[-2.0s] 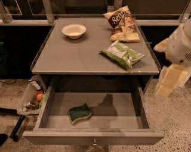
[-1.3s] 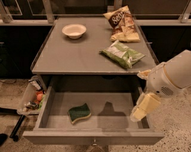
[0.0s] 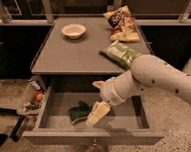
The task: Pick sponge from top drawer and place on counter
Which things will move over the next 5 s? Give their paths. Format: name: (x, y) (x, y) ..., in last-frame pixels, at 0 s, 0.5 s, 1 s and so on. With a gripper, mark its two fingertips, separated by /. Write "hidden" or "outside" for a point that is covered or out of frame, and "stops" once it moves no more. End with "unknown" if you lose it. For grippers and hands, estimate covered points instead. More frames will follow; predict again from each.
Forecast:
robot gripper: (93, 83)/(88, 124) (93, 83)/(88, 124) (94, 80)/(89, 120) (92, 78)/(88, 116) (89, 76)/(87, 112) (86, 78)/(82, 115) (79, 87)/(73, 124) (78, 88)/(73, 124) (77, 89)/(72, 123) (76, 91)/(72, 124) (74, 96)/(71, 125)

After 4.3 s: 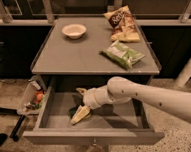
green and yellow sponge: (79, 113) (79, 113) (79, 113) (79, 112) (79, 112) (83, 112) (94, 113) (112, 101) (120, 93) (121, 82) (106, 66)
robot gripper: (76, 89)/(72, 123) (75, 95)/(71, 125) (73, 98)/(71, 124) (70, 103)/(70, 118) (70, 104)/(69, 118) (74, 104)/(73, 118) (85, 104)/(84, 118) (103, 92)/(103, 105) (111, 82)/(111, 96) (110, 71)/(111, 86) (94, 57)/(97, 72)

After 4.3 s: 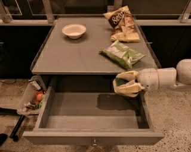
green and yellow sponge: (125, 87) (111, 72) (97, 56) (81, 42) (77, 37) (80, 38) (85, 43) (89, 49) (88, 53) stops
robot gripper: (116, 76)/(116, 91) (99, 62)/(102, 77) (82, 47)/(87, 63) (64, 33)/(71, 50) (60, 29)/(67, 46) (64, 30)/(71, 46) (71, 36)/(77, 49) (77, 42)/(82, 53) (76, 46)/(80, 57) stops

